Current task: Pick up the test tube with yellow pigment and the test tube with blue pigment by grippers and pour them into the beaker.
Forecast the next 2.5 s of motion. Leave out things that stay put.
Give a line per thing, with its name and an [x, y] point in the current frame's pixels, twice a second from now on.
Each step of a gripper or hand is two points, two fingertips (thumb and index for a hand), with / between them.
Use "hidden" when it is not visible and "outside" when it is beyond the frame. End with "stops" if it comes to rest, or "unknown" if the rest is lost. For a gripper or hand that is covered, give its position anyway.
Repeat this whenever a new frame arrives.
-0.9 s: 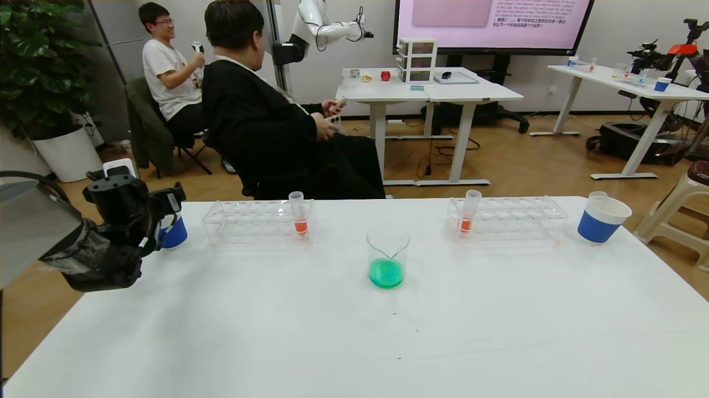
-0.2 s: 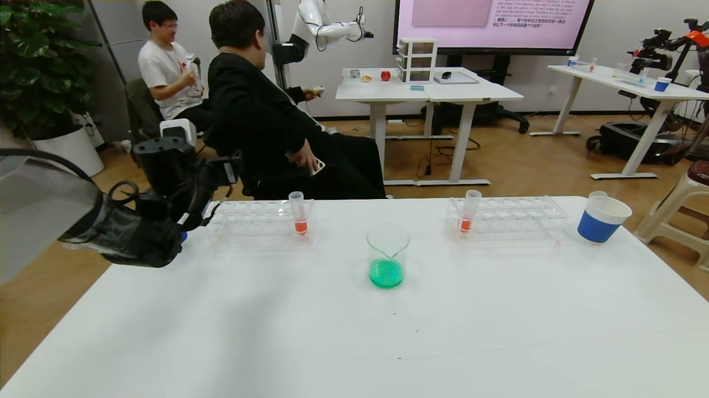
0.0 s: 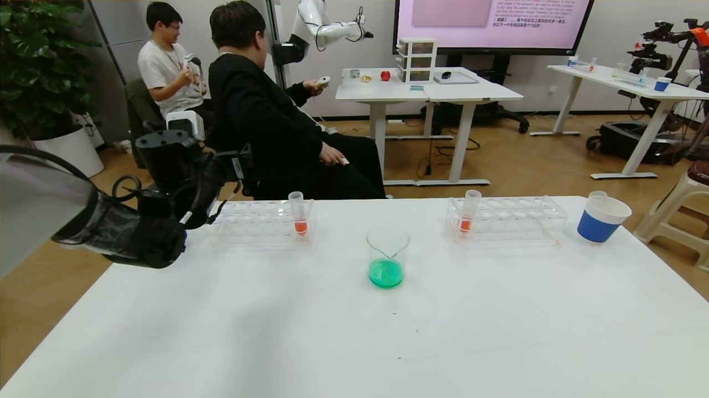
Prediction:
black robot gripper: [203, 147]/[247, 145] [152, 107]/[213, 100] [42, 107]/[119, 90] outside outside outside
human hand on the left: [339, 154]/[347, 163] [308, 140]/[304, 154] [326, 155]/[328, 162] [331, 160]/[340, 165] [335, 162]/[345, 168] [340, 163]/[350, 170]
human hand on the right: [318, 83]/[323, 88] [322, 54]/[331, 57] stops

